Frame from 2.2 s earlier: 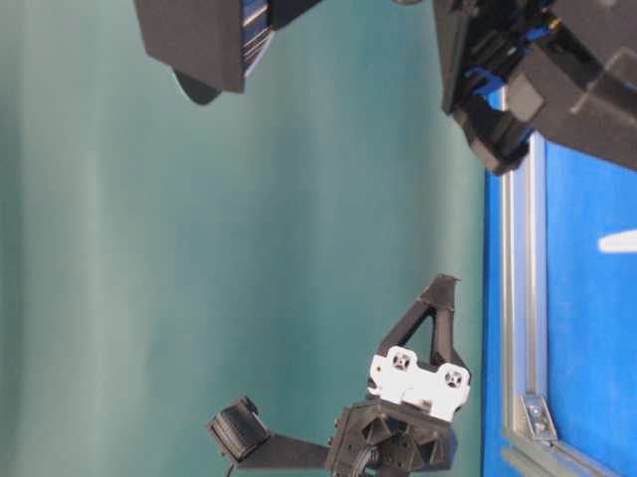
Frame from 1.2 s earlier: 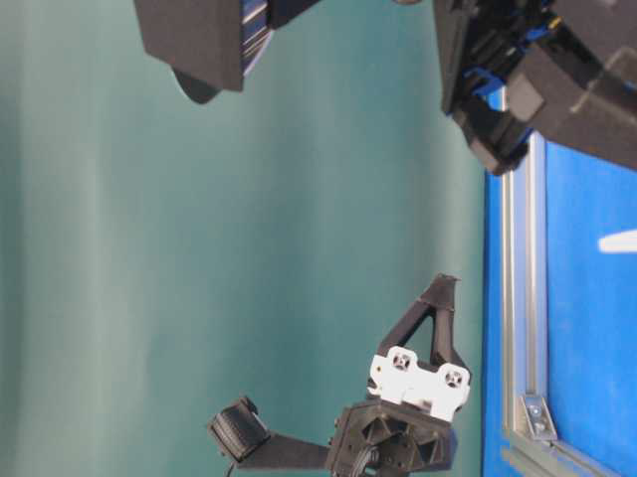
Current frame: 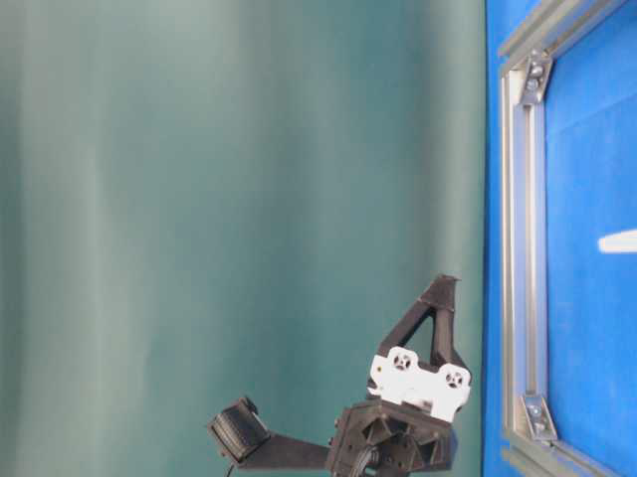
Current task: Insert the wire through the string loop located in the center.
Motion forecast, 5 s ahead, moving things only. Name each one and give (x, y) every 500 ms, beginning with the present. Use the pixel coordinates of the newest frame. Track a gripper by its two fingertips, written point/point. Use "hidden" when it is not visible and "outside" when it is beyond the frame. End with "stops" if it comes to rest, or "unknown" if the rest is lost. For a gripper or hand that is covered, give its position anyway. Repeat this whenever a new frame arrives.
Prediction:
black wire with USB plug: hidden hidden (609, 149) (618, 148) (621, 147) (621, 147) (621, 147) (622, 154) (627, 208) (635, 300) hidden
right gripper: outside outside (597, 73)/(608, 68) (607, 73)/(618, 68) (610, 74)/(621, 68) (610, 74)/(621, 68) (610, 74)/(621, 68) (611, 80)/(623, 74) (621, 132)/(629, 126) (635, 222)/(635, 216) (630, 229)/(635, 224)

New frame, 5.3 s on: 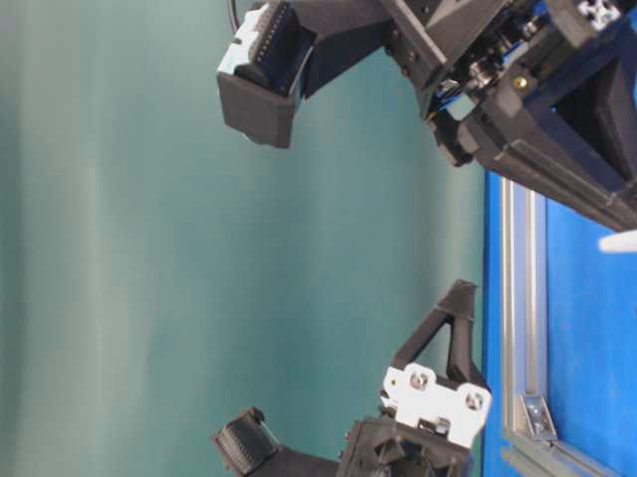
left gripper: (464, 282)/(470, 284) (536, 295)/(544, 298) (573, 305)/(582, 309) (579, 310)/(605, 320) (581, 311)/(631, 331) (635, 296)/(635, 320) (635, 295)/(635, 319) (635, 297)/(635, 314) (635, 301)/(635, 308) (635, 312)/(635, 317) (635, 332)/(635, 337)
right gripper: (630, 229)/(635, 224) (630, 229)/(635, 224) (630, 229)/(635, 224) (630, 229)/(635, 224) (630, 230)/(635, 225) (629, 231)/(635, 226) (629, 231)/(635, 226) (630, 230)/(635, 225) (631, 229)/(635, 224) (624, 237)/(635, 209) (622, 238)/(635, 204)

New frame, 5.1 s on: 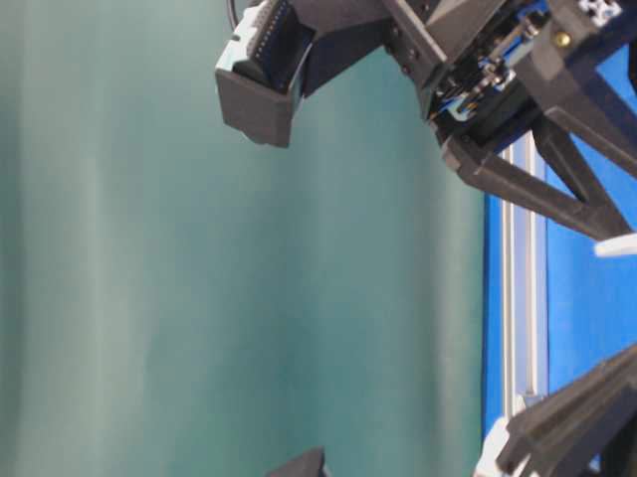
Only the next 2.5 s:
right gripper: (622, 238)/(635, 203) (622, 238)/(635, 203) (622, 238)/(635, 203) (623, 238)/(635, 203) (623, 238)/(635, 203) (566, 228)/(616, 195)

